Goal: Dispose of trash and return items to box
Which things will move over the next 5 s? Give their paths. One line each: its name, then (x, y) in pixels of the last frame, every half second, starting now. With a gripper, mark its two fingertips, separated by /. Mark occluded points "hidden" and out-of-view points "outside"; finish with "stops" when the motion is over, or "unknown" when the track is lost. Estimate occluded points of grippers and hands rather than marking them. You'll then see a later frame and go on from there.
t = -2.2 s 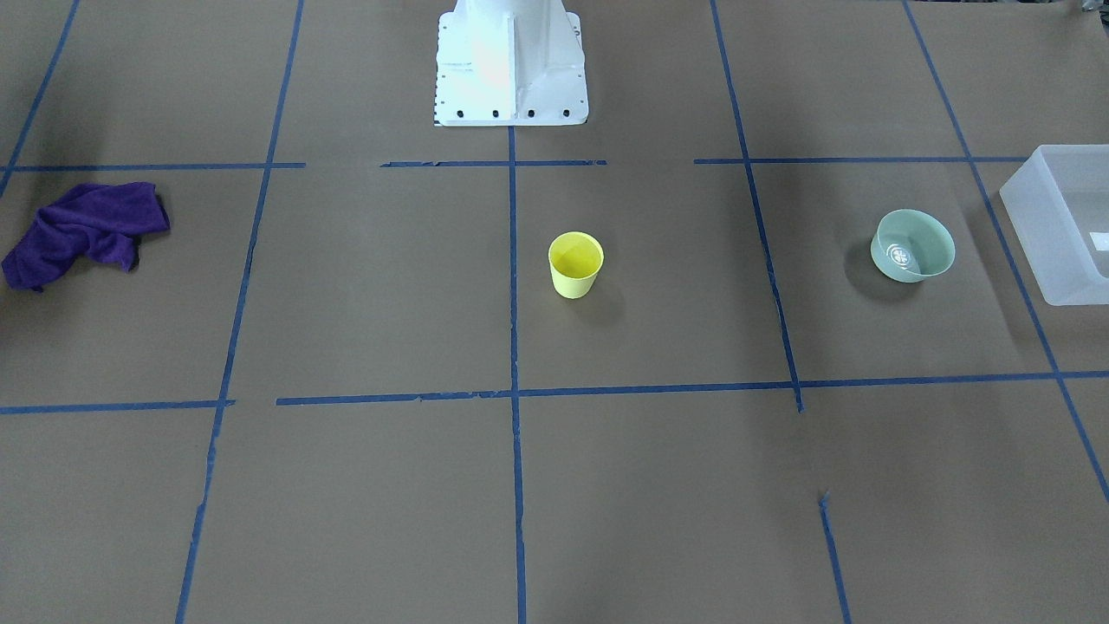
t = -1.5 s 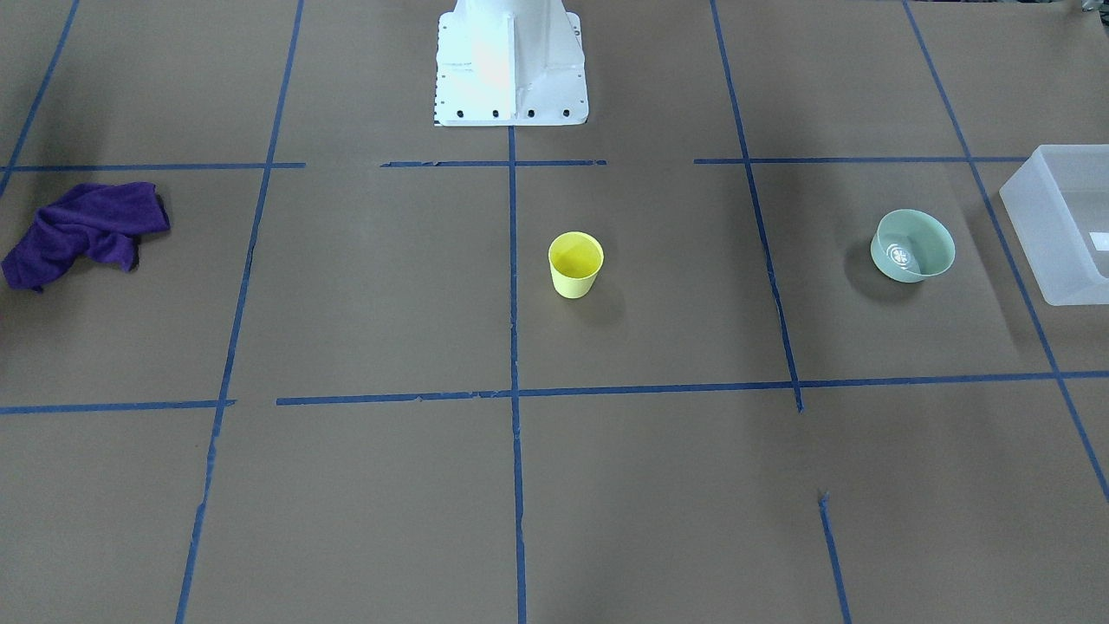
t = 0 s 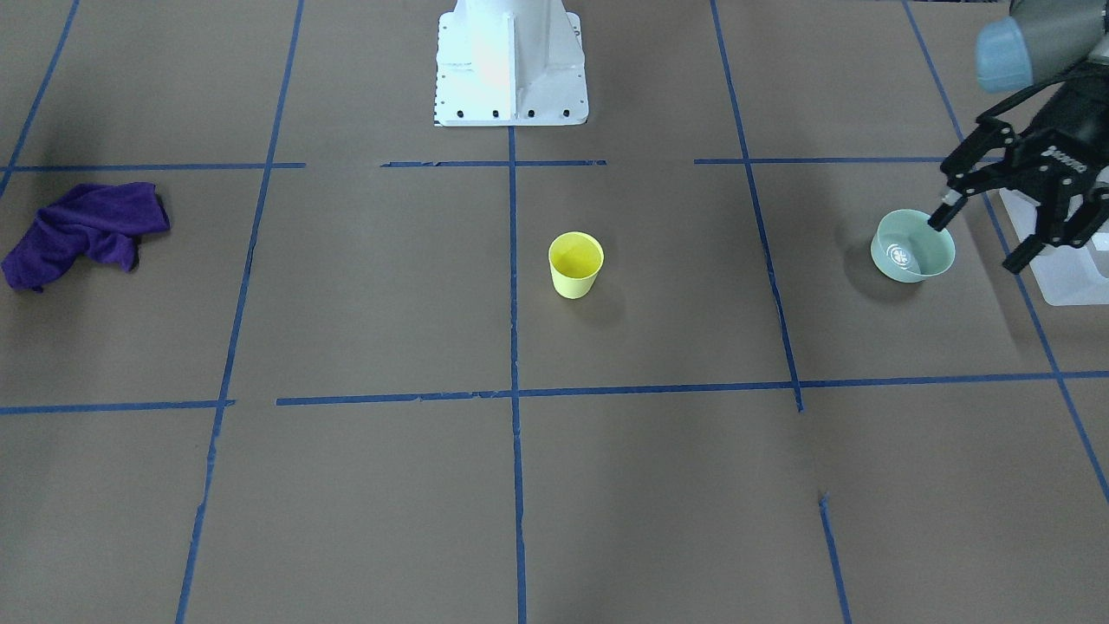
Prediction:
yellow cup: (575, 265) (575, 265) (575, 265) (575, 265) (576, 264) (593, 261) (619, 257) (738, 250) (972, 239) hidden hidden
right gripper: (934, 225)/(1010, 269) (728, 238)/(802, 261) (631, 245)/(694, 254) (597, 249)/(644, 246) (594, 254)/(624, 250) (616, 253)/(635, 252) (645, 249)/(658, 250) (660, 246)/(671, 250) outside outside outside

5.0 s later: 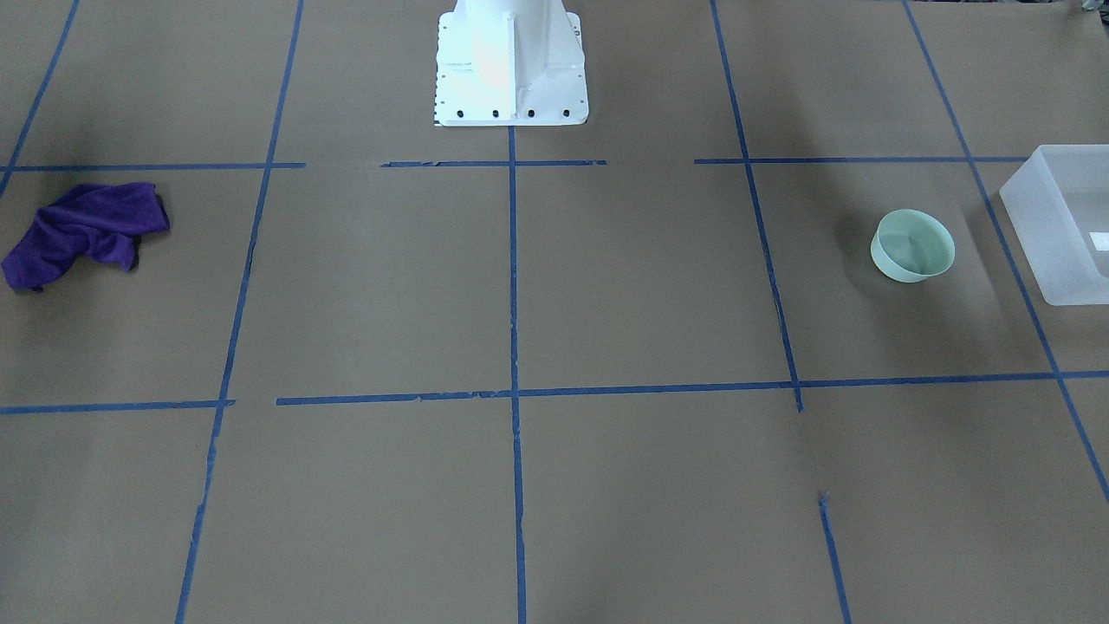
purple cloth: (85, 232) (85, 232) (85, 232) (85, 232) (85, 232) (85, 232) (85, 232) (38, 276) (9, 303) hidden hidden
right gripper: outside outside outside (1097, 179)/(1107, 184) outside outside outside outside outside outside (1028, 251)/(1102, 279)

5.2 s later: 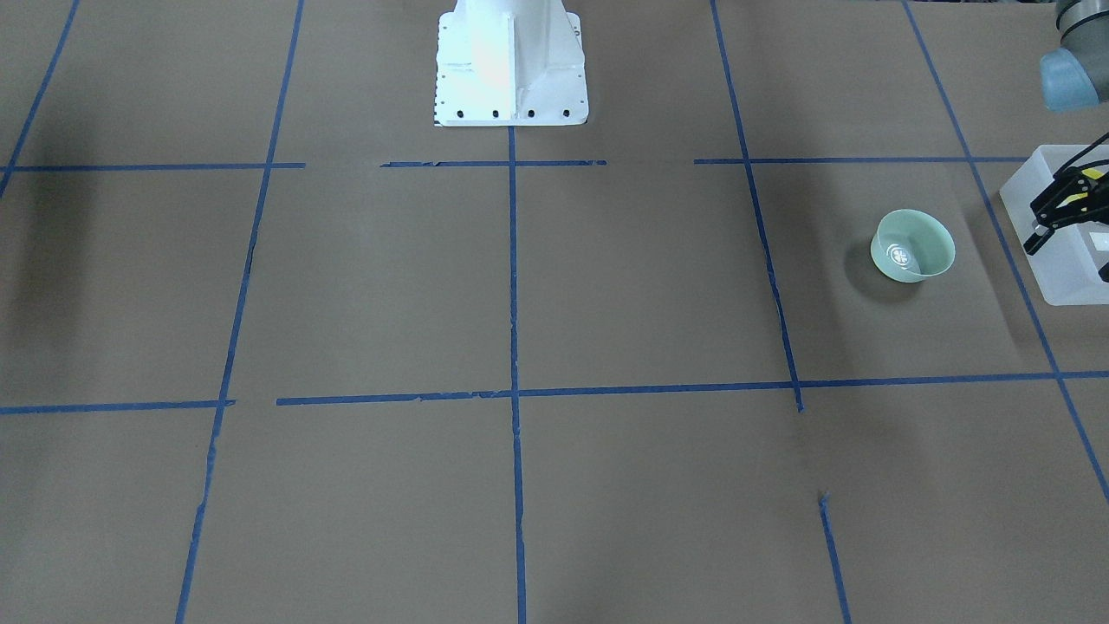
pale green bowl: (911, 246) (911, 246) (911, 246) (945, 236) (1005, 218) (1066, 201) (1096, 203) (1100, 222) (1105, 241) stops
right gripper: (1028, 251)/(1102, 279) (987, 251)/(1046, 271) (947, 251)/(989, 262) outside outside outside outside outside outside outside outside

